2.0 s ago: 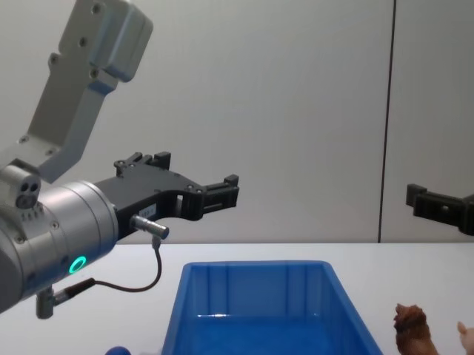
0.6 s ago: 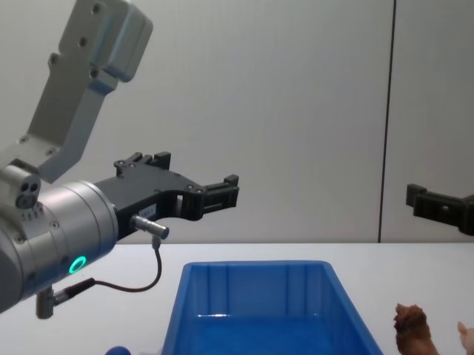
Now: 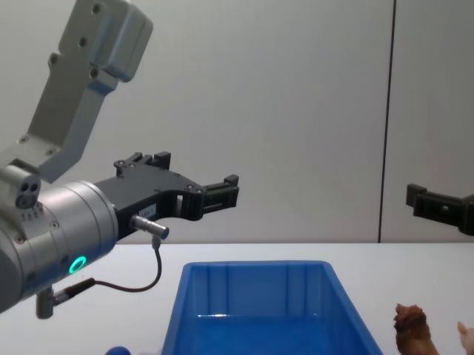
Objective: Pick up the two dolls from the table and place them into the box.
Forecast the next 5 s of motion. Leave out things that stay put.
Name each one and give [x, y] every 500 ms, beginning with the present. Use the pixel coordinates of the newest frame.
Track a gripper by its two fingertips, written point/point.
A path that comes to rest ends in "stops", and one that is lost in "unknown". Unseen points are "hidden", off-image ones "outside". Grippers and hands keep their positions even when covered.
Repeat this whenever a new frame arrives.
pink toy pig: [473, 354] [473, 354] [473, 354] [473, 354] [473, 354] [473, 354] [473, 339] [469, 299] [424, 253] [335, 245] hidden
right gripper: [414, 190]/[473, 175] [414, 190]/[473, 175] [433, 215]/[473, 200] [454, 260]/[473, 245] [464, 313]/[473, 299] [465, 348]/[473, 333] outside [460, 294]/[473, 286] [415, 266]/[442, 257] [326, 254]/[361, 246] [273, 274]/[334, 257]

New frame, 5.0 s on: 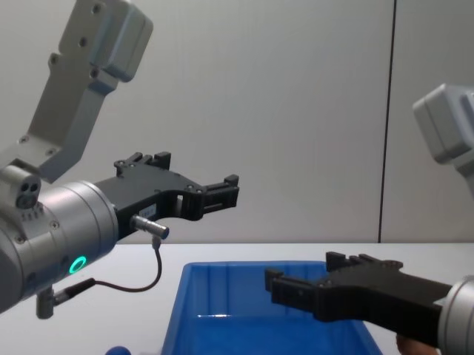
brown toy lion: [418, 344] [418, 344] [418, 344] [418, 344] [418, 344] [419, 343] [387, 340] [333, 338] [280, 335] [258, 334] [258, 334]
right gripper: [273, 274]/[334, 257] [311, 280]/[382, 262] [378, 303]/[448, 287] [410, 331]/[473, 317] [414, 351]/[465, 343] [422, 354]/[458, 353] [393, 334]/[427, 330] [335, 299]/[376, 288] [277, 263]/[326, 247] [280, 248]/[338, 230] [324, 247]/[392, 230]

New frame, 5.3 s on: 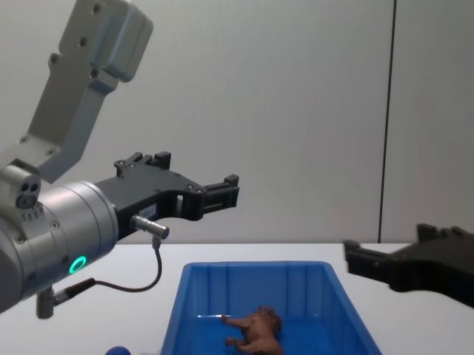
blue round toy: [121, 354] [121, 354] [121, 354] [121, 354] [121, 354] [121, 354] [121, 354] [121, 354] [125, 354] [128, 319] [156, 258]
left gripper: [164, 158]/[233, 180] [163, 160]/[231, 183] [129, 195]/[196, 217] [83, 251]/[152, 271] [75, 285]/[143, 303] [78, 312]/[144, 329] [80, 339]/[144, 354] [103, 340]/[145, 354] [119, 333]/[144, 342] [128, 289]/[146, 296] [157, 225]/[172, 231]
right gripper: [350, 246]/[424, 229] [387, 251]/[464, 236] [398, 253]/[473, 238] [402, 254]/[473, 239] stops

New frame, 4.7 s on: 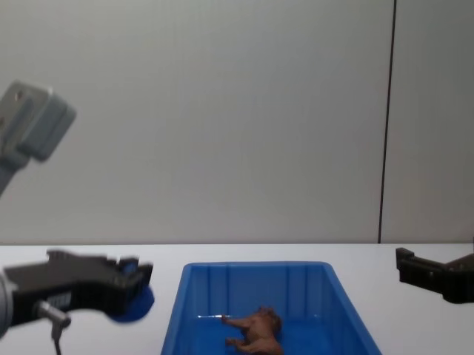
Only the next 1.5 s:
blue round toy: [130, 296] [173, 232] [240, 275] [307, 319]
left gripper: [131, 263]/[147, 269] [174, 200]/[188, 206] [208, 184]/[243, 196] [241, 168]/[298, 186]

